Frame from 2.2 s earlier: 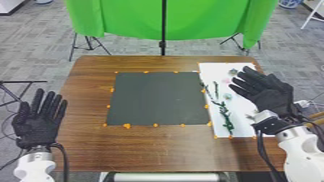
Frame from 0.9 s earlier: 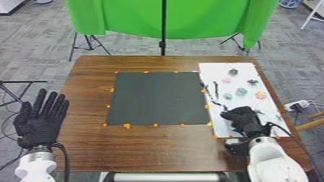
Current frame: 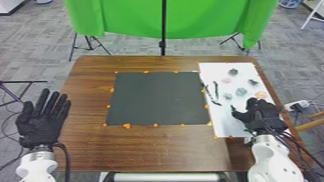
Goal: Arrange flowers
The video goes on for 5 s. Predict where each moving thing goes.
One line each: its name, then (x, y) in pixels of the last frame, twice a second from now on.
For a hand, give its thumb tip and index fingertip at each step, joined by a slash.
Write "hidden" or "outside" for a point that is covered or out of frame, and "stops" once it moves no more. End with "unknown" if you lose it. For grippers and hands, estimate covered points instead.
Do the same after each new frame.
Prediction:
leafy green stem: (242, 120) (242, 120) (241, 118) (215, 112) (183, 106) (151, 107) (125, 108) (123, 110) stops
left hand: (28, 102)/(46, 89) (29, 102)/(47, 90) (30, 103)/(48, 90) (25, 105)/(43, 93) (18, 109)/(37, 96) (24, 105)/(43, 94) (30, 103)/(47, 91) (28, 102)/(46, 90) (24, 101)/(42, 89) stops
right hand: (233, 113)/(248, 105) (234, 125)/(244, 115) (238, 122)/(242, 111) (212, 114)/(216, 104) (178, 106)/(183, 97) (149, 105)/(154, 96) (125, 104)/(130, 94) (119, 101)/(127, 91) (114, 103)/(123, 94) (118, 110)/(120, 100) (120, 111)/(124, 99)

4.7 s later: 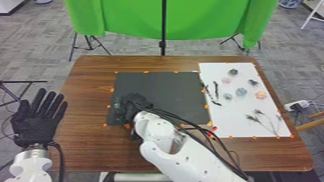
thin branched sprig with buds: (265, 122) (265, 122) (265, 122) (265, 122) (265, 122) hidden (265, 122) (265, 122) (266, 120) (245, 99) (184, 98)
left hand: (24, 101)/(43, 89) (25, 102)/(43, 90) (22, 106)/(40, 94) (20, 110)/(38, 98) (19, 114)/(38, 101) (17, 116)/(35, 103) (21, 115)/(39, 103) (24, 113)/(42, 101) (27, 113)/(45, 101) (28, 113)/(46, 102) (40, 110)/(57, 99)
right hand: (120, 111)/(122, 100) (119, 111)/(125, 99) (118, 108)/(125, 95) (125, 102)/(132, 90) (156, 94)/(163, 83) (237, 92)/(248, 82) (260, 110)/(272, 100) (268, 125)/(279, 112) (267, 126)/(276, 116) (247, 102)/(257, 94) (186, 100)/(192, 89)

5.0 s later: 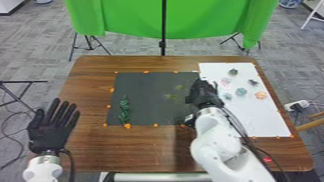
thin branched sprig with buds: (184, 98) (168, 106) (158, 111) stops
forked dark green stem: (212, 94) (212, 94) (212, 94) (212, 94) (212, 94) (212, 94) (212, 94) (212, 94) (212, 94) (211, 94) (201, 99)
left hand: (40, 110)/(57, 99) (49, 101)/(65, 92) (52, 98)/(68, 90) (47, 103)/(64, 94) (46, 105)/(63, 95) (47, 105)/(64, 95) (46, 106)/(62, 96) (43, 108)/(60, 98) (41, 109)/(57, 99) stops
right hand: (186, 100)/(192, 89) (171, 108)/(174, 97) (161, 112)/(164, 100) (161, 110)/(167, 97) (161, 114)/(167, 100) (159, 118)/(165, 104) (169, 112)/(175, 99) (187, 101)/(194, 89) (205, 90)/(212, 80) (208, 89)/(214, 78) (201, 90)/(207, 81)

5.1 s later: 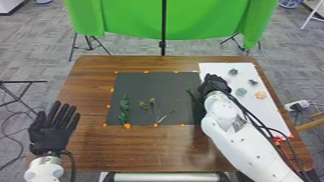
forked dark green stem: (198, 100) (188, 108) (183, 112) (180, 112) stops
left hand: (42, 112)/(58, 102) (42, 112)/(58, 102) (43, 111)/(59, 101) (43, 110)/(60, 100) (42, 111)/(59, 101) (39, 111)/(56, 101) (38, 110)/(55, 99) (35, 108)/(52, 97) (32, 106)/(49, 95) (29, 103)/(48, 92) (33, 101)/(51, 91)
right hand: (199, 90)/(205, 81) (192, 92)/(199, 83) (184, 101)/(192, 93) (179, 101)/(189, 94) (187, 93)/(198, 85) (208, 90)/(215, 80) (214, 98)/(217, 88) (198, 93)/(199, 82) (180, 88)/(179, 77) (121, 99)/(115, 87) (102, 106)/(95, 98)

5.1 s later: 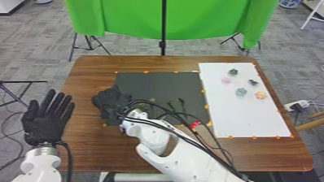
left hand: (34, 101)/(52, 90) (35, 101)/(52, 90) (33, 101)/(51, 90) (29, 106)/(47, 95) (29, 111)/(47, 100) (36, 109)/(53, 99) (36, 110)/(53, 99) (40, 107)/(57, 97) (44, 104)/(61, 94) (48, 102)/(64, 92) (47, 101)/(63, 91)
right hand: (100, 107)/(94, 100) (105, 108)/(98, 100) (109, 107)/(105, 98) (155, 100)/(157, 89) (223, 91)/(229, 79) (229, 96)/(234, 84) (236, 97)/(239, 85) (193, 98)/(194, 86) (151, 99)/(149, 87) (108, 100)/(104, 88) (114, 96)/(110, 84)

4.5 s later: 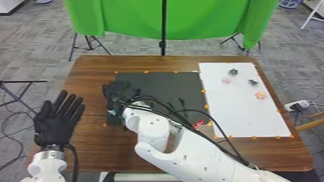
peach flower: (261, 95) (261, 95) (261, 95) (261, 95) (261, 95) (261, 95) hidden hidden (257, 101) (220, 94) (183, 87)
left hand: (48, 102)/(64, 92) (47, 101)/(63, 91) (46, 101)/(63, 91) (46, 101)/(63, 92) (46, 103)/(62, 93) (44, 105)/(61, 96) (39, 110)/(56, 99) (39, 112)/(55, 101) (39, 113)/(56, 102) stops
right hand: (108, 100)/(104, 88) (114, 96)/(110, 84) (119, 92)/(116, 80) (123, 90)/(120, 78) (124, 91)/(120, 80) (131, 90)/(129, 77) (208, 82)/(212, 70) (236, 89)/(240, 77) (251, 99)/(255, 89) (217, 94)/(219, 84) (172, 88)/(172, 77)

